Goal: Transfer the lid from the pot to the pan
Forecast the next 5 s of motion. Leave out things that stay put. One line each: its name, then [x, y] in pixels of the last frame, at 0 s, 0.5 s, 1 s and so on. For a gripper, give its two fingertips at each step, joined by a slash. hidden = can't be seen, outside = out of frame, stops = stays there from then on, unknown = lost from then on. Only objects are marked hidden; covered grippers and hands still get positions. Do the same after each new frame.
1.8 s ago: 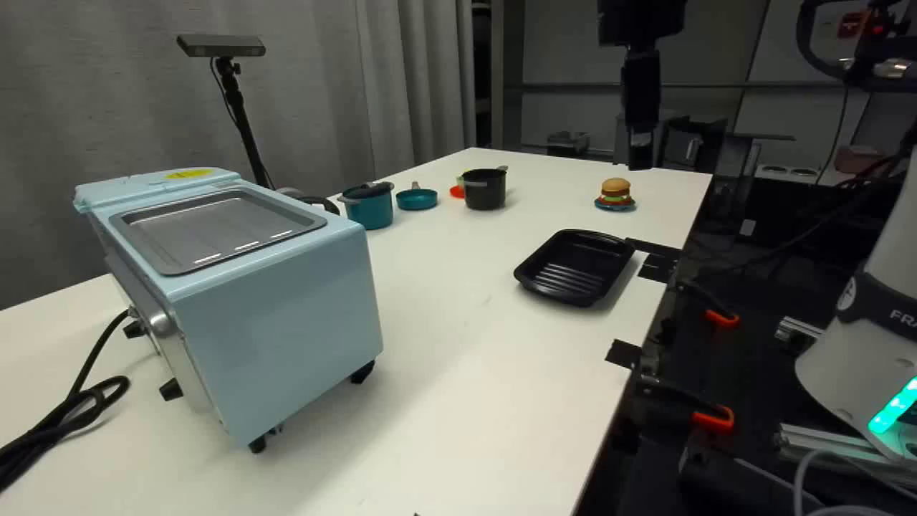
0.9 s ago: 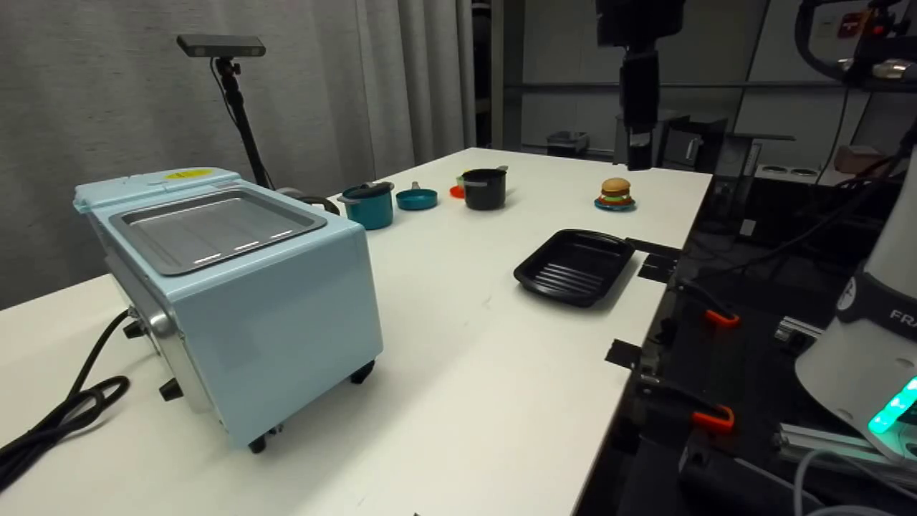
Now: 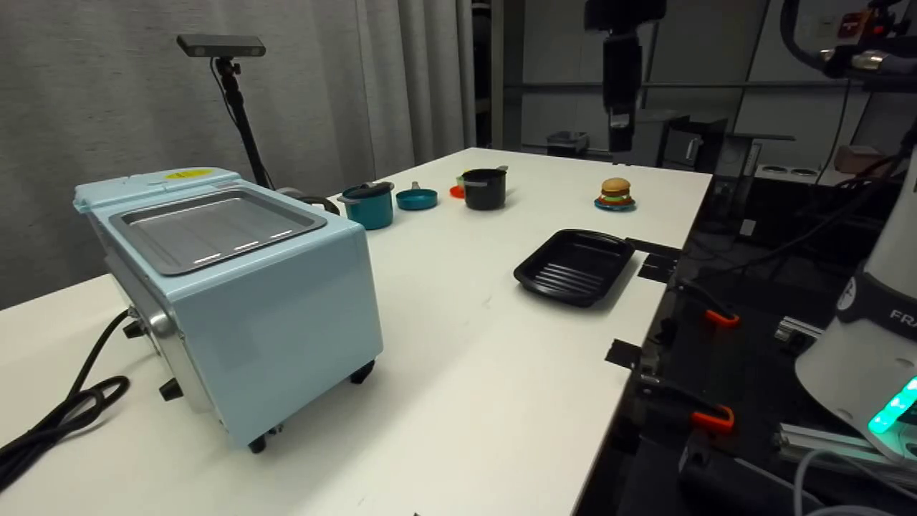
gripper: [624, 133]/[620, 149] [589, 117]/[574, 125] [562, 104]/[541, 109] [525, 117]/[501, 123] [510, 123]/[485, 130] [500, 117]/[473, 124] [491, 118]/[463, 124] [482, 123]/[454, 130] [482, 123]/[454, 130] [476, 127]/[447, 135] [453, 126]/[422, 133]

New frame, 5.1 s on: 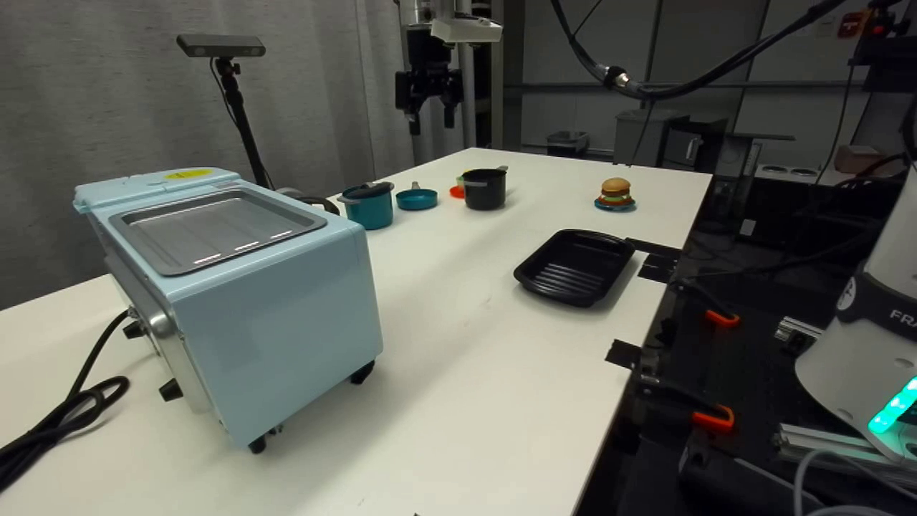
gripper: [449, 126]/[418, 134] [429, 137]/[398, 145] [410, 154]/[380, 164] [401, 157]/[370, 168] [394, 159]/[364, 170] [393, 163]/[363, 174] [392, 163]/[363, 174] [389, 166]/[359, 177] [366, 181]/[335, 194] [372, 180]/[342, 192] [380, 175]/[350, 186]

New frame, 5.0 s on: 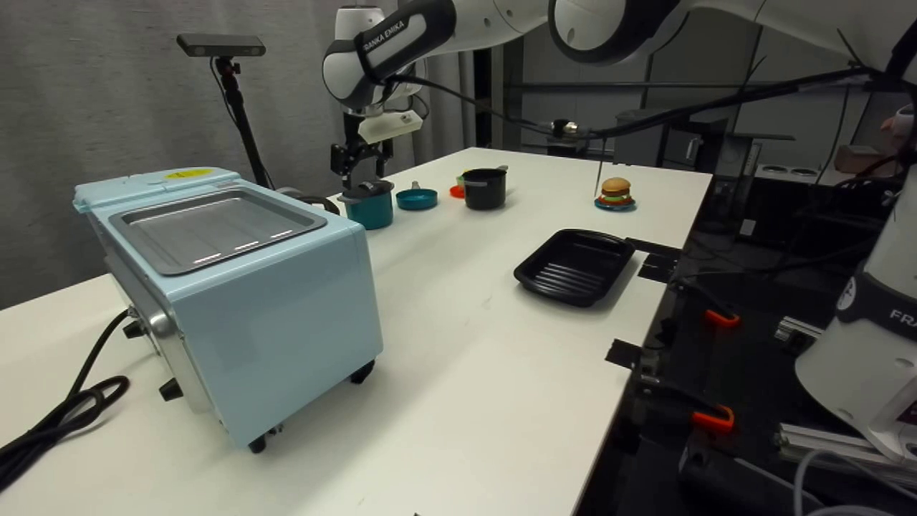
transparent lid with black knob: [370, 188] [366, 190] [362, 192] [361, 190] [355, 164] [375, 153] [397, 162] [411, 171] [420, 178] [418, 180] [421, 199]
gripper: [380, 175]/[350, 186] [380, 185]/[358, 194] [371, 190]/[366, 192] [370, 188]/[366, 190] [363, 162]/[359, 163] [382, 148]/[377, 150] [407, 157]/[403, 158] [421, 173]/[417, 174] [427, 175]/[423, 176] [423, 178]/[419, 180] [427, 180]/[416, 184]

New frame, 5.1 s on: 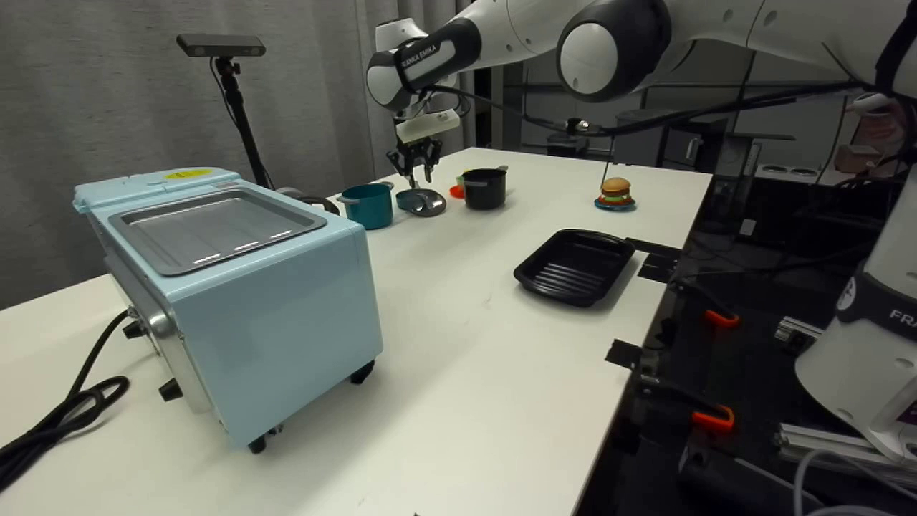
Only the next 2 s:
gripper: [429, 179]/[415, 185] [437, 172]/[407, 183] [437, 157]/[406, 168] [440, 127]/[410, 137] [445, 115]/[414, 124]

